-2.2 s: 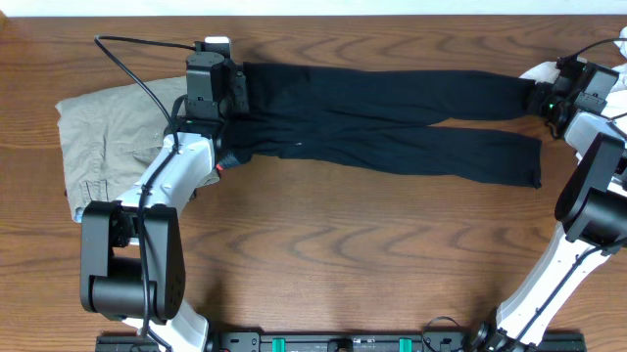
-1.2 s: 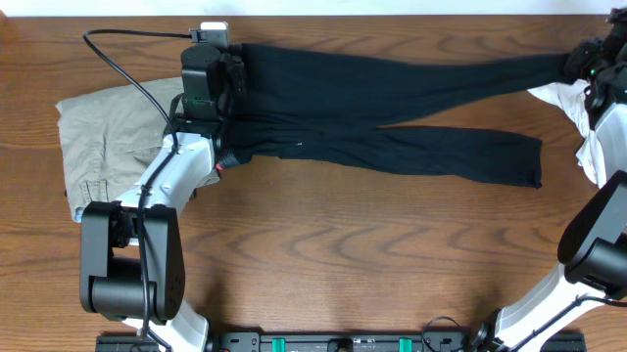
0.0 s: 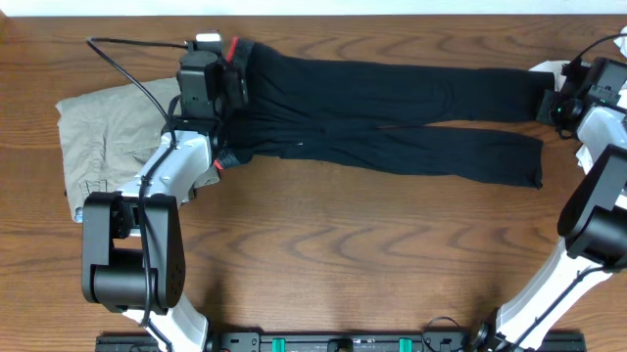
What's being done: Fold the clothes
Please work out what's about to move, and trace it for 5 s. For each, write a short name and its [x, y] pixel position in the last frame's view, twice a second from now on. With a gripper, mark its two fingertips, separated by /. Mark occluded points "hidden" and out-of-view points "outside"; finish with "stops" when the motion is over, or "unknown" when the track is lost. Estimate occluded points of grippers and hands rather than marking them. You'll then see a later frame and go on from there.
dark leggings with red waistband: [364, 115] [364, 115] [364, 115] [364, 115] [364, 115] [364, 115] [364, 115] [364, 115] [365, 118] [367, 123] [369, 129]
robot's left gripper: [202, 77]/[238, 76] [197, 135]/[240, 134] [221, 160]/[260, 158] [218, 166]/[256, 163] [215, 160]/[254, 156] [235, 155]/[237, 155] [233, 163]/[234, 163] [232, 163]/[234, 163] [233, 163]/[234, 163] [218, 151]/[219, 151] [217, 169]/[218, 169]
robot's right gripper: [545, 107]/[551, 109] [534, 128]/[559, 139] [517, 156]/[541, 167] [516, 157]/[540, 168] [516, 157]/[540, 168] [520, 162]/[544, 174] [524, 181]/[549, 194] [525, 179]/[542, 188] [531, 180]/[531, 180] [596, 157]/[596, 157] [599, 161]/[603, 164]

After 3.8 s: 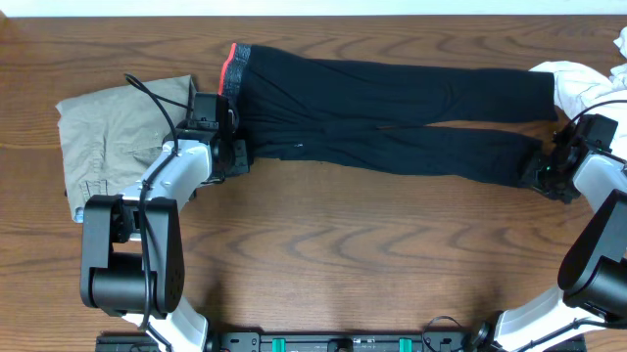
dark leggings with red waistband: [364, 115] [367, 121] [369, 127] [370, 131] [370, 131] [370, 131] [372, 130] stops
robot's left gripper: [232, 163]/[234, 163] [223, 155]/[224, 155] [217, 167]/[218, 167] [215, 172]/[216, 172] [212, 172]/[218, 172] stops
robot's right gripper: [529, 179]/[533, 181] [561, 168]/[561, 168] [599, 161]/[599, 161] [601, 162]/[616, 172] [583, 168]/[596, 177] [544, 167]/[553, 174] [545, 144]/[545, 144] [555, 147]/[560, 152] [574, 176]/[587, 187] [557, 130]/[572, 141] [526, 106]/[542, 114]

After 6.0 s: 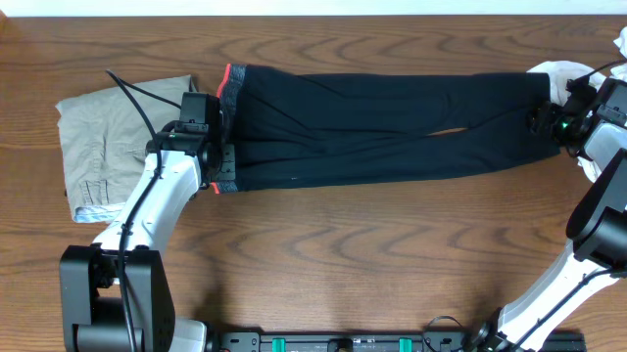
dark leggings with red waistband: [376, 127] [376, 128] [375, 130] [374, 130] [372, 130] [372, 130] [372, 130] [370, 141] [368, 148] [372, 147] [379, 145]
robot's left gripper: [210, 166]/[220, 166] [210, 166]/[220, 166] [210, 166]/[220, 166] [210, 177]/[222, 177] [220, 189]/[238, 187] [230, 191]/[248, 188] [237, 186]/[243, 185] [234, 219]/[234, 219] [218, 207]/[219, 207] [220, 204]/[221, 203] [220, 201]/[221, 201]
robot's right gripper: [531, 115]/[545, 122] [534, 128]/[534, 128] [587, 157]/[588, 158] [577, 163]/[588, 172] [577, 163]/[589, 173] [577, 163]/[589, 173] [577, 163]/[589, 173] [577, 163]/[589, 172] [577, 162]/[590, 171] [550, 173]/[563, 184] [543, 188]/[543, 188]

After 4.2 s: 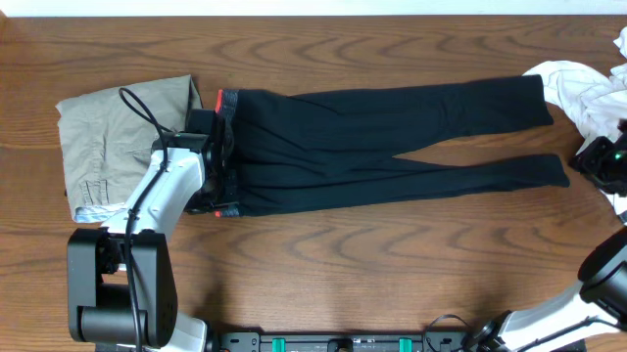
dark leggings with red waistband: [368, 148] [375, 146] [382, 144] [389, 145] [393, 148] [385, 139] stops
robot's left gripper: [219, 205]/[220, 205] [220, 203]/[221, 202] [219, 203]/[220, 203] [209, 177]/[210, 177] [207, 186]/[208, 186] [206, 136]/[207, 136] [199, 131]/[200, 131] stops
robot's right gripper: [571, 164]/[585, 175] [548, 176]/[550, 177] [568, 185]/[568, 185] [616, 182]/[616, 182] [618, 186]/[618, 186] [597, 118]/[597, 118] [584, 83]/[585, 84] [558, 97]/[560, 98] [533, 104]/[538, 107] [516, 98]/[528, 104] [519, 92]/[533, 99]

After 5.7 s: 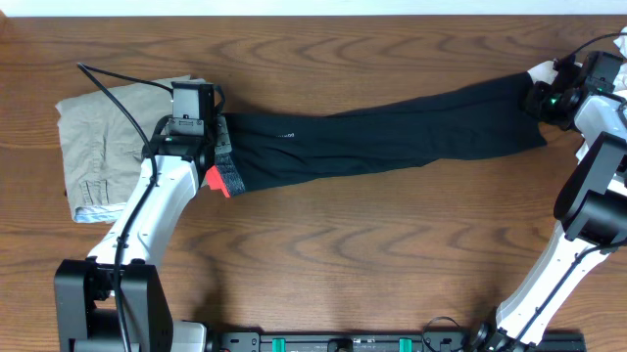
robot's left gripper: [203, 130]/[204, 130] [203, 130]/[204, 130] [203, 129]/[204, 129] [203, 128]/[204, 128] [203, 127]/[204, 127] [203, 127]/[204, 127] [203, 127]/[204, 127] [203, 127]/[204, 127] [203, 125]/[204, 125] [209, 121]/[211, 121] [208, 120]/[214, 119]
robot's right gripper: [521, 100]/[531, 105] [526, 103]/[526, 103] [537, 90]/[537, 90] [565, 51]/[565, 51] [564, 62]/[564, 62] [579, 84]/[579, 84] [595, 77]/[595, 77] [596, 80]/[596, 80] [566, 78]/[566, 78] [560, 73]/[560, 73] [527, 72]/[538, 78]

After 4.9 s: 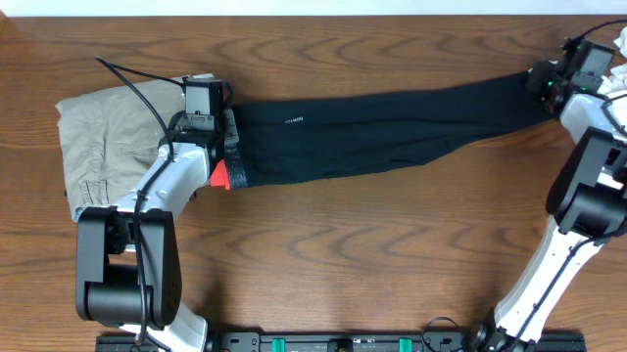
dark leggings with red waistband: [376, 131] [374, 132] [374, 132] [374, 132] [380, 136] [393, 147] [407, 156] [416, 160] [403, 160] [393, 159] [388, 159]
robot's left gripper: [210, 120]/[212, 120] [192, 114]/[225, 111] [232, 127]/[251, 127] [247, 141]/[265, 143] [247, 141]/[265, 143] [247, 141]/[265, 143] [257, 139]/[275, 141] stops
robot's right gripper: [533, 72]/[541, 76] [534, 92]/[546, 100] [543, 108]/[560, 120] [534, 112]/[553, 124] [532, 113]/[542, 120] [536, 128]/[536, 128] [622, 149]/[622, 149] [579, 142]/[579, 142] [489, 140]/[489, 140] [428, 149]/[428, 149] [409, 162]/[421, 160]

